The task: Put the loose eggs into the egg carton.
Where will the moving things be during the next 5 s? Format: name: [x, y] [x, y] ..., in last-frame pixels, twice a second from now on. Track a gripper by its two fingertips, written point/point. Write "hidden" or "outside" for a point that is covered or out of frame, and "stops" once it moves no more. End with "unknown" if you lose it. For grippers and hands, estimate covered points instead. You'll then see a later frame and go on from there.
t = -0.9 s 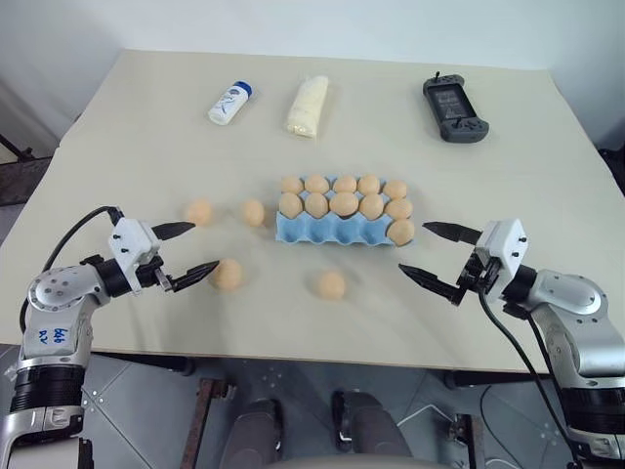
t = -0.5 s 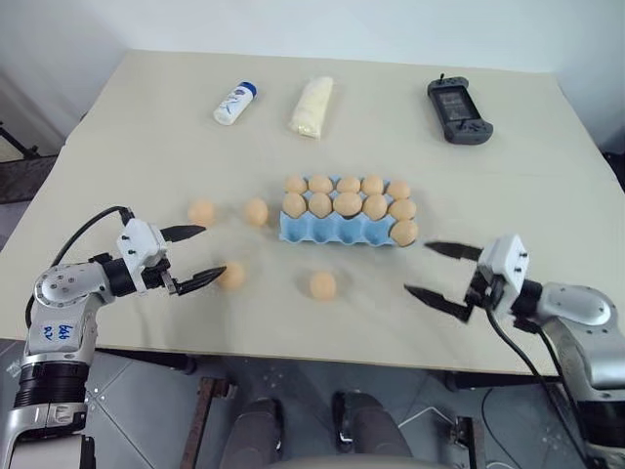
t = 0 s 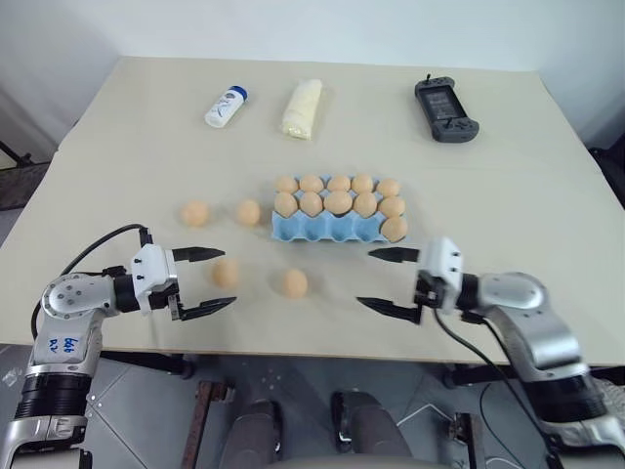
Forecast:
brown egg: [295, 283] [299, 285] [320, 265] [363, 231] [371, 228] [374, 229] [376, 230] [378, 230] [380, 230] [381, 223] [379, 222]
brown egg: [225, 274] [224, 275] [223, 276] [223, 276] [226, 273] [230, 273] [243, 264] [297, 241] [348, 223] [354, 220] [352, 220]
brown egg: [248, 213] [248, 213] [247, 213] [246, 213] [251, 212] [256, 212] [258, 211] [261, 210] [266, 210] [268, 210] [261, 211]
brown egg: [195, 213] [195, 213] [194, 214] [192, 214] [197, 213] [202, 211] [206, 210] stops
blue egg carton: [339, 211] [339, 211] [338, 211] [337, 211] [342, 212] [347, 213] [349, 212] [352, 212] [355, 212] [355, 207] [351, 206]
left gripper: [226, 253]/[237, 298] [212, 257]/[225, 300] [217, 254]/[233, 295] [236, 248]/[252, 290] [207, 240]/[228, 279] [204, 251]/[222, 287] [242, 246]/[256, 276] [314, 224]/[326, 251] [364, 209]/[375, 234] [365, 193]/[382, 228] [269, 218]/[289, 255]
right gripper: [368, 253]/[355, 298] [307, 261]/[299, 301] [299, 246]/[292, 279] [342, 208]/[328, 243] [374, 236]/[362, 278] [393, 255]/[381, 299] [396, 259]/[383, 303] [398, 263]/[383, 307] [404, 264]/[384, 307] [402, 261]/[380, 303] [394, 251]/[372, 294]

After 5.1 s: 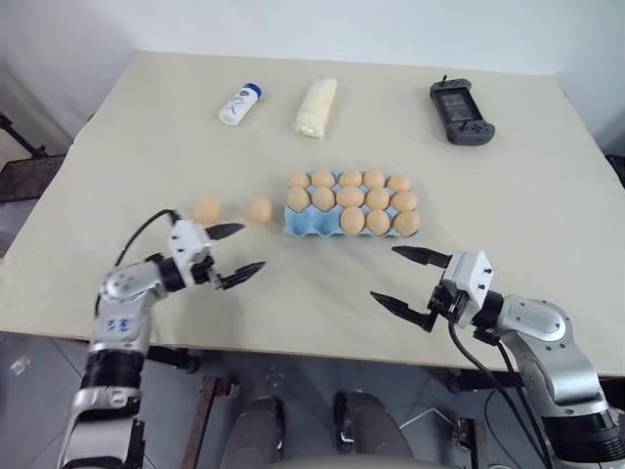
brown egg: [260, 211] [262, 211] [265, 208] [269, 198] [292, 193] [327, 211] [324, 223] stops
brown egg: [206, 210] [209, 209] hidden hidden [200, 195] [194, 191] hidden hidden [190, 197] [214, 199] [265, 195]
left gripper: [245, 226]/[266, 262] [242, 199]/[269, 228] [251, 180]/[279, 202] [269, 178]/[288, 194] [302, 177]/[315, 194] [322, 189]/[336, 210] [248, 171]/[277, 201] [222, 172]/[254, 195] [196, 173]/[231, 188] [215, 180]/[244, 191] [281, 178]/[295, 193]
right gripper: [392, 248]/[370, 291] [393, 243]/[370, 286] [394, 239]/[370, 280] [396, 239]/[371, 279] [398, 238]/[371, 278] [398, 237]/[370, 276] [394, 238]/[368, 279] [388, 233]/[364, 276] stops

